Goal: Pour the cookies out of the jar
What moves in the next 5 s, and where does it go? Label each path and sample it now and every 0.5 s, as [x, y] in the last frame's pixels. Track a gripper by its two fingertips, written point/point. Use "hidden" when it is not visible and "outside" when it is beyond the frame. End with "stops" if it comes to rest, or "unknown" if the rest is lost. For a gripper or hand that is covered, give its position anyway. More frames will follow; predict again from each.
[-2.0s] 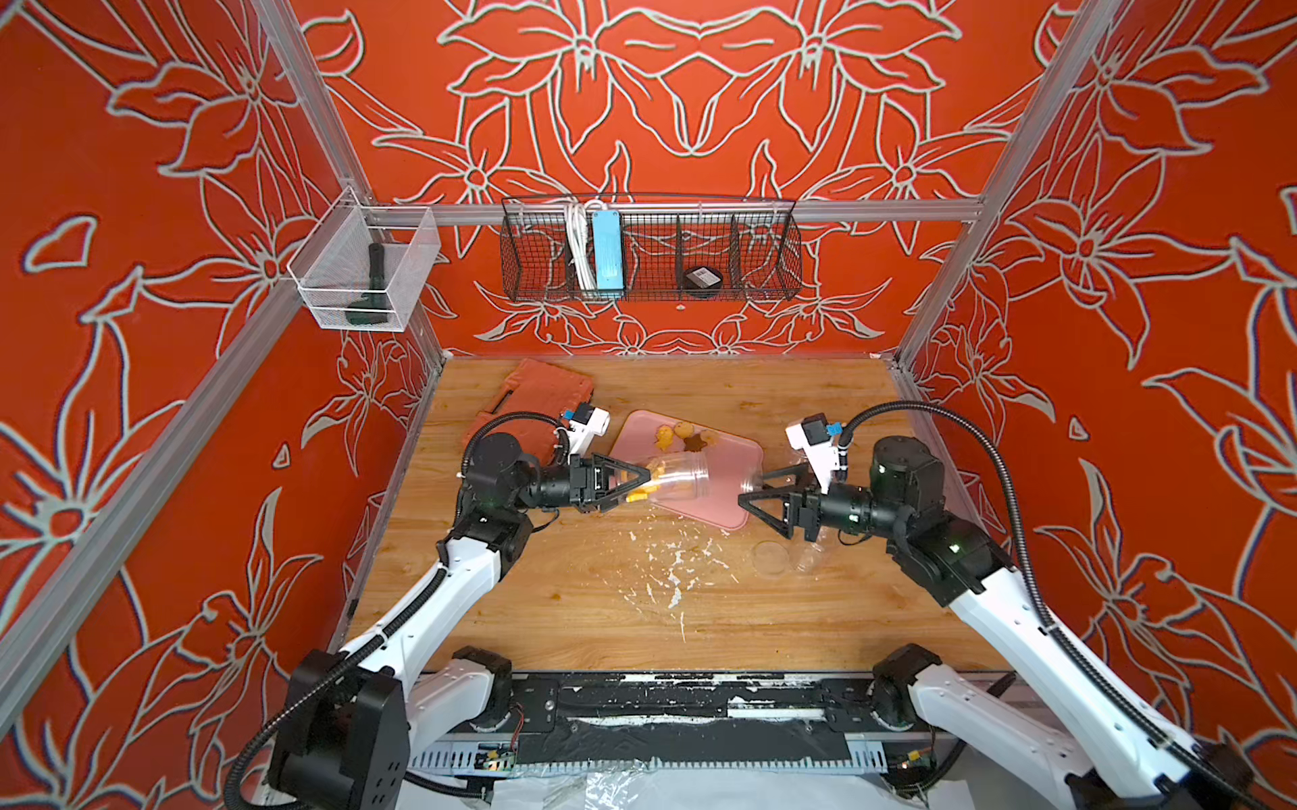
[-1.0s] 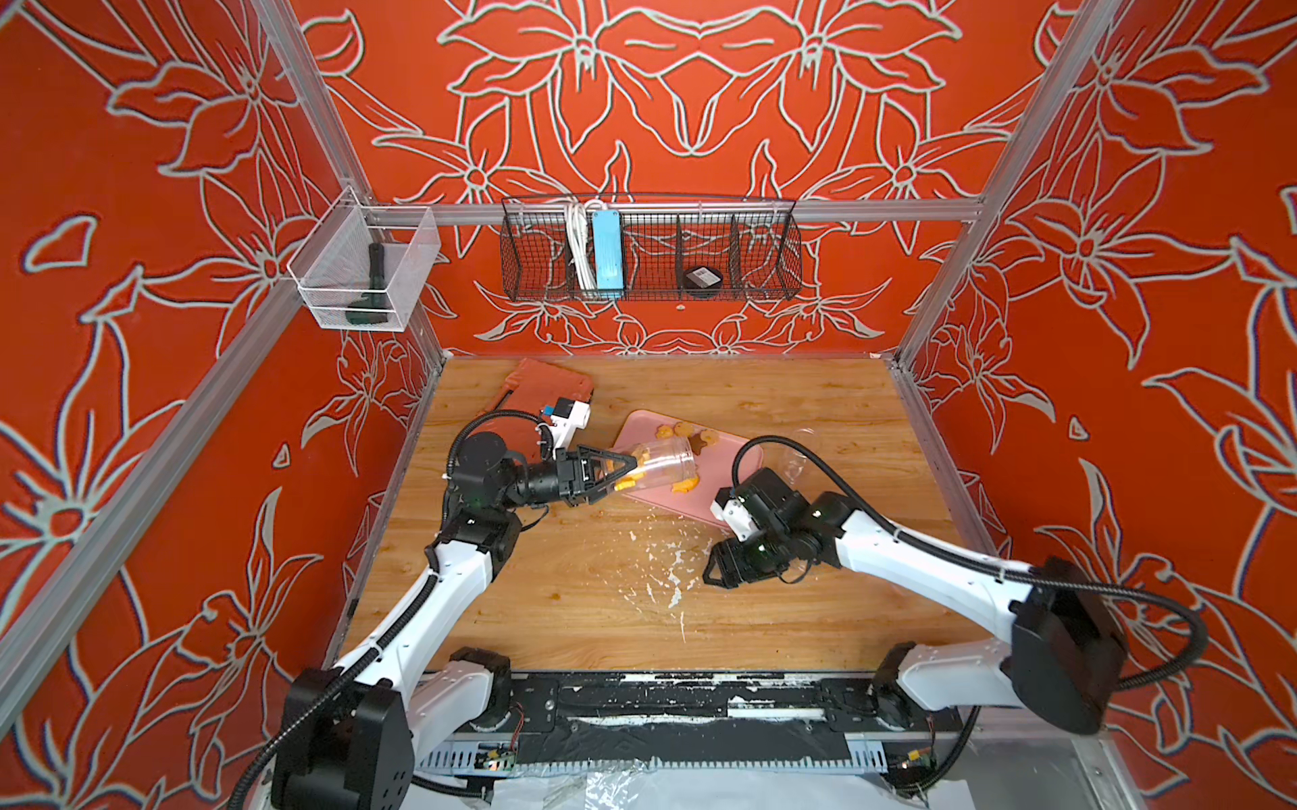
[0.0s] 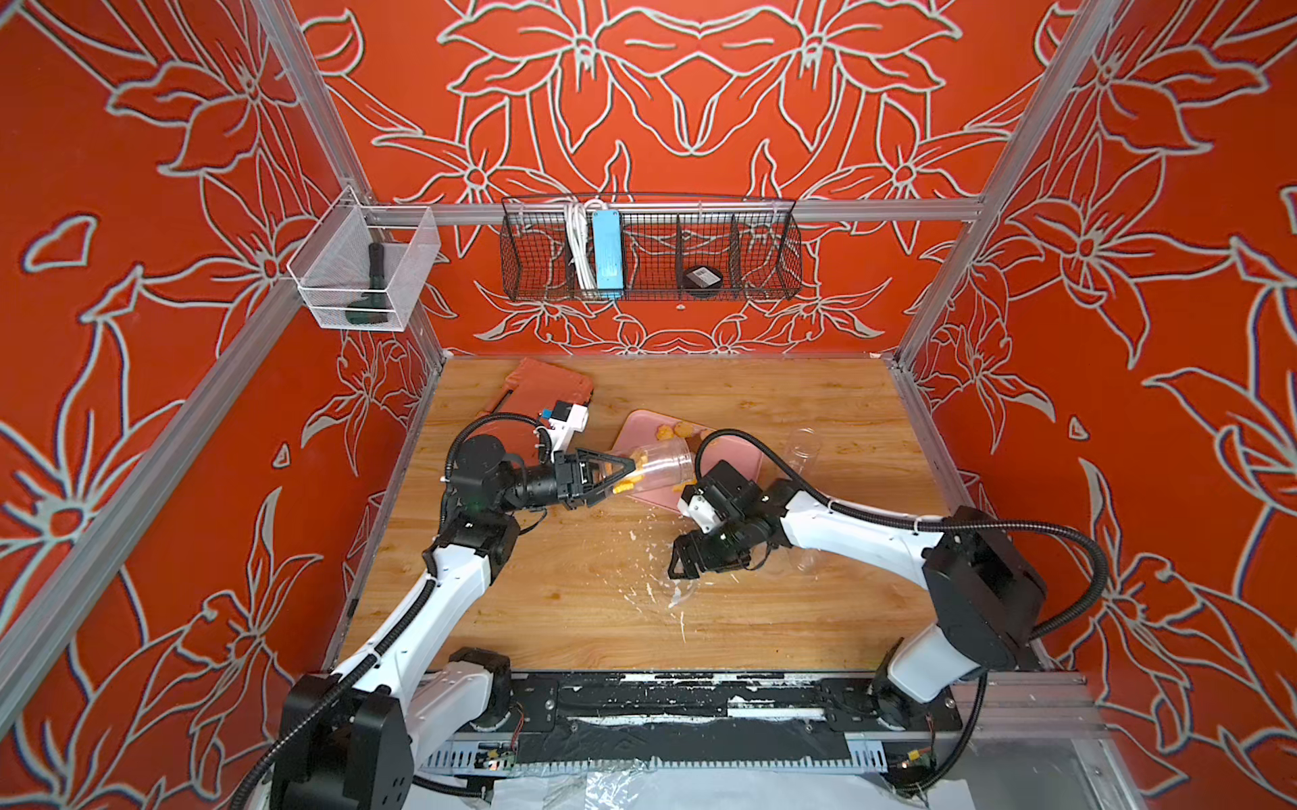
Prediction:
clear plastic jar: [651, 466] [651, 466] [651, 466] [651, 467] [654, 474] [657, 473] [662, 474] [671, 474] stops
yellow flower cookie: [626, 484] [626, 484] [626, 484] [628, 484] [633, 486] [638, 482] [648, 482] [667, 478] [673, 480] [677, 482] [722, 498]
brown-centred round cookie: [634, 470] [634, 470] [634, 470] [636, 470] [640, 475] [643, 473] [650, 474] [661, 472] [669, 474] [674, 476] [736, 488]
yellow cookie: [620, 484] [620, 484] [620, 484] [622, 484] [627, 486] [632, 482] [640, 480] [655, 476] [663, 478] [667, 480] [697, 486]
yellow round cookie: [638, 462] [638, 462] [638, 462] [640, 462] [642, 468] [644, 468] [648, 470] [657, 470] [665, 472] [668, 474] [689, 478]
robot's left gripper: [632, 476]/[632, 467] [632, 477]/[632, 467] [632, 477]/[632, 467] [632, 476]/[632, 467] [636, 481]/[640, 469] [641, 475]/[647, 464] [647, 482]/[655, 469] [665, 474]/[675, 463] [666, 479]/[678, 467] stops
robot's right gripper: [670, 575]/[704, 568] [667, 574]/[704, 567] [668, 571]/[703, 563] [695, 538]/[729, 527] [732, 522]/[763, 515] [740, 523]/[771, 516] stops

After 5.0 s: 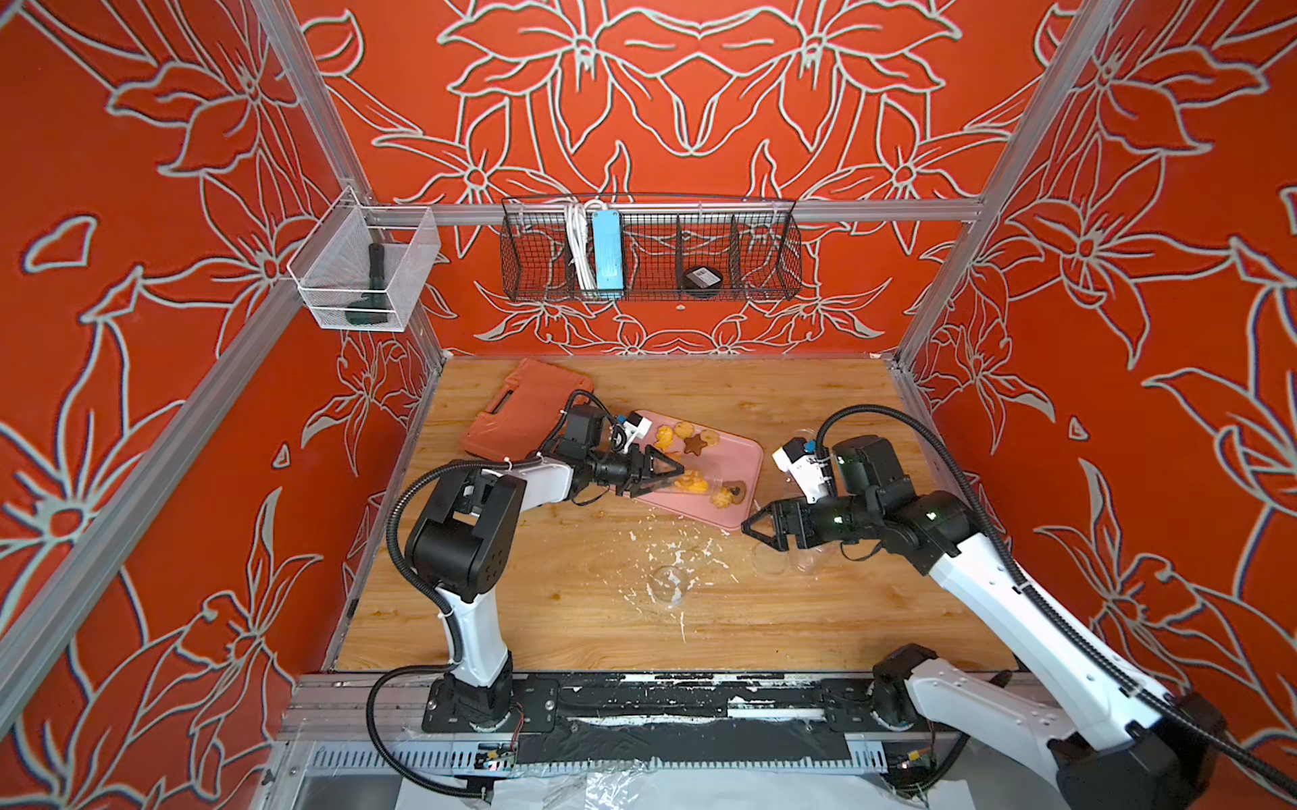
clear plastic jar: [679, 478] [677, 478] [673, 476] [675, 475] [673, 471] [668, 458] [663, 456] [661, 459] [658, 472] [654, 487] [651, 503]
yellow round cookie: [689, 478] [687, 478] [695, 477] [722, 464] stops
robot's left gripper: [671, 482]/[682, 471] [665, 481]/[679, 471] [664, 483]/[676, 471] [665, 483]/[677, 471] [662, 480]/[674, 469] [653, 466]/[665, 458] [647, 466]/[658, 457] [643, 466]/[654, 459] [638, 474]/[648, 470] [631, 489]/[640, 488] [629, 503]/[638, 501]

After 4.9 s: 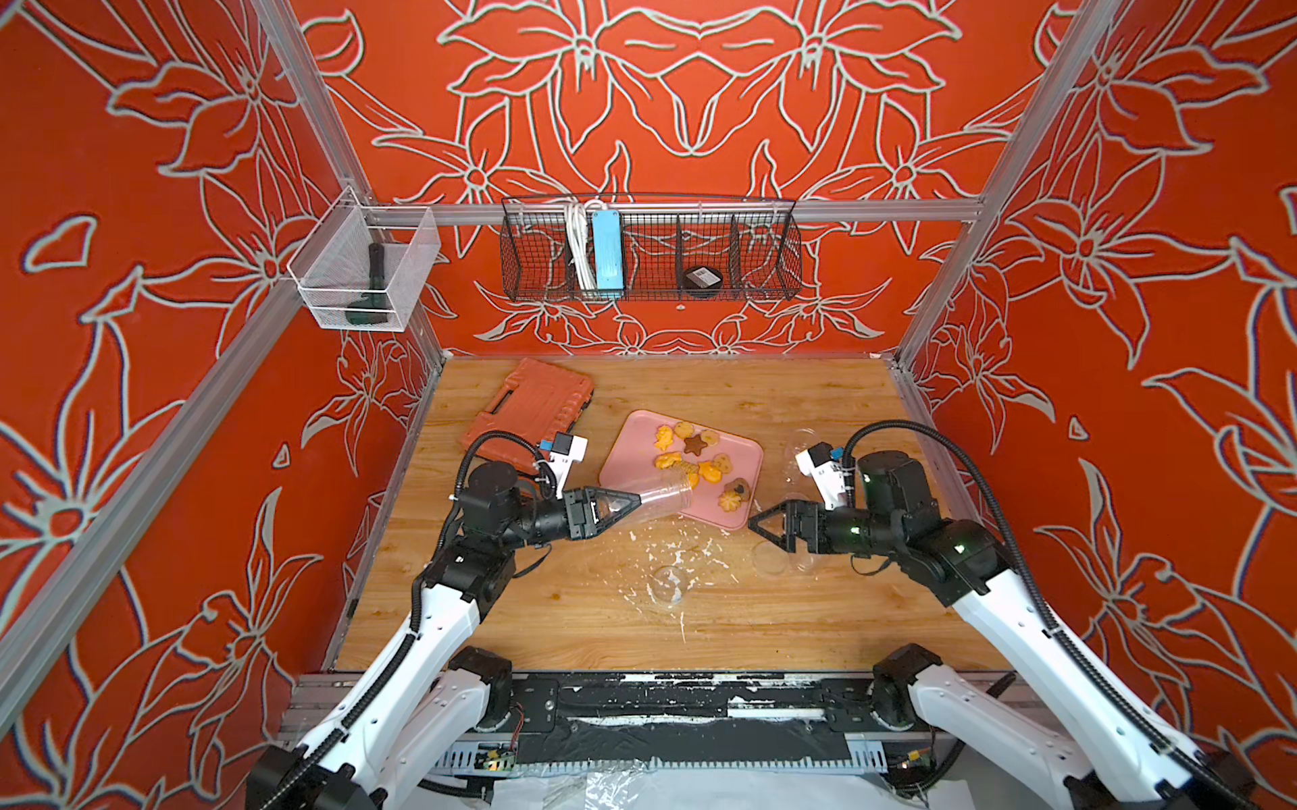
clear plastic jar: [651, 502] [651, 506] [652, 509] [654, 512] [656, 516] [659, 519] [663, 523] stops
robot's left gripper: [629, 503]/[638, 501] [629, 507]/[638, 506] [630, 510]/[639, 510] [632, 514]/[639, 515] [634, 516]/[640, 518] [638, 520]/[643, 522] [643, 525]/[647, 528] stops
robot's right gripper: [750, 522]/[783, 525] [742, 525]/[769, 529] [738, 522]/[759, 527] [734, 519]/[750, 528] [730, 513]/[740, 526] [719, 514]/[727, 528] [702, 527]/[711, 539] [697, 524]/[705, 534] [681, 514]/[686, 525] stops

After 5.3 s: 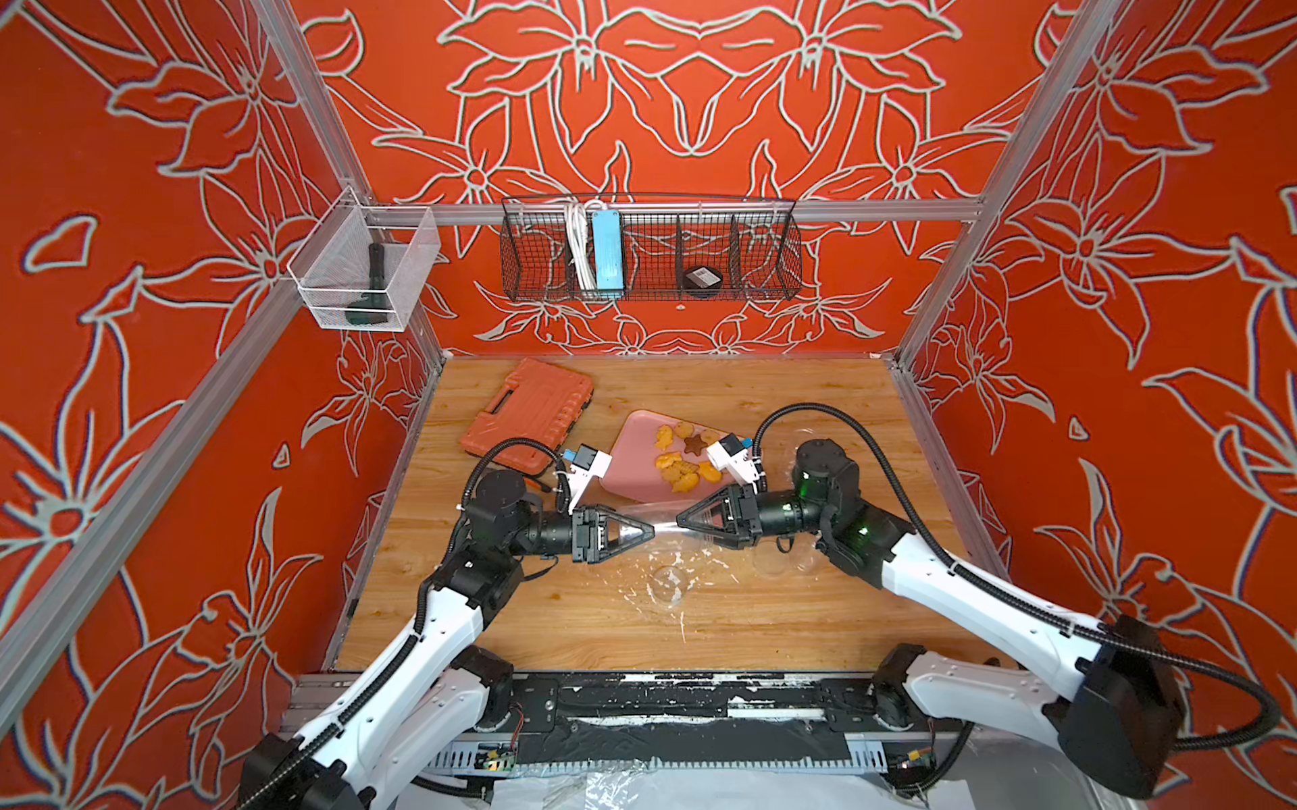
clear plastic jar: [669, 526] [669, 526] [679, 529] [690, 532] stops
robot's left gripper: [649, 527]/[652, 532] [643, 522]/[655, 527] [584, 494]/[622, 496] [580, 500]/[621, 507] stops
robot's right gripper: [678, 523]/[681, 532] [677, 525]/[681, 534] [694, 516]/[706, 522] [706, 534]/[732, 529] [697, 546]/[726, 528] [695, 547]/[723, 526] [688, 544]/[715, 523] [686, 546]/[713, 525] [679, 552]/[720, 521] [679, 554]/[720, 522] [672, 530]/[716, 500]

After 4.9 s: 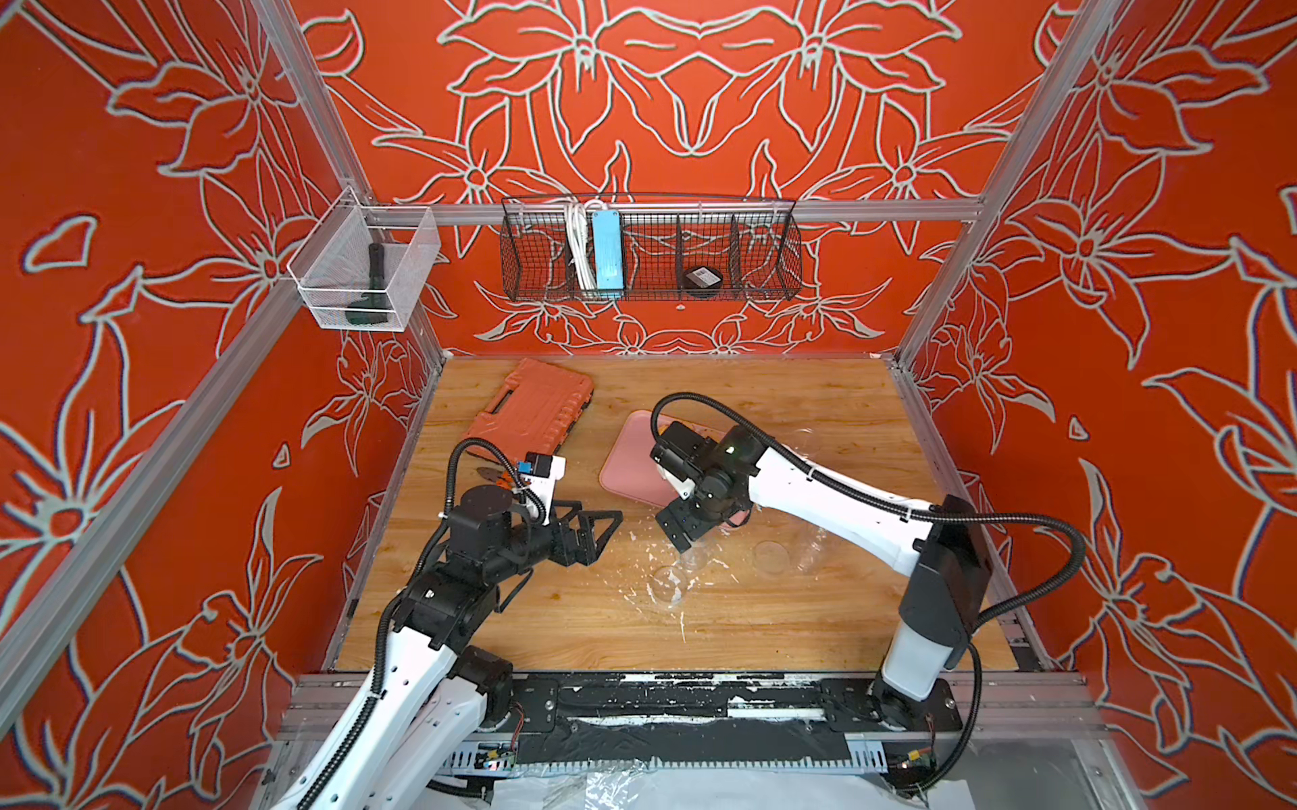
robot's left gripper: [581, 505]/[620, 515] [581, 505]/[620, 516] [576, 504]/[616, 512] [563, 499]/[607, 502] [551, 502]/[596, 498] [536, 503]/[583, 494] [525, 504]/[574, 492] [501, 484]/[553, 466] [498, 476]/[551, 467] [502, 473]/[552, 468] [515, 477]/[565, 480]
robot's right gripper: [674, 538]/[716, 507] [698, 472]/[745, 459] [817, 381]/[848, 411] [877, 398]/[902, 437] [879, 427]/[918, 457] [863, 460]/[908, 482] [843, 468]/[891, 480] stops

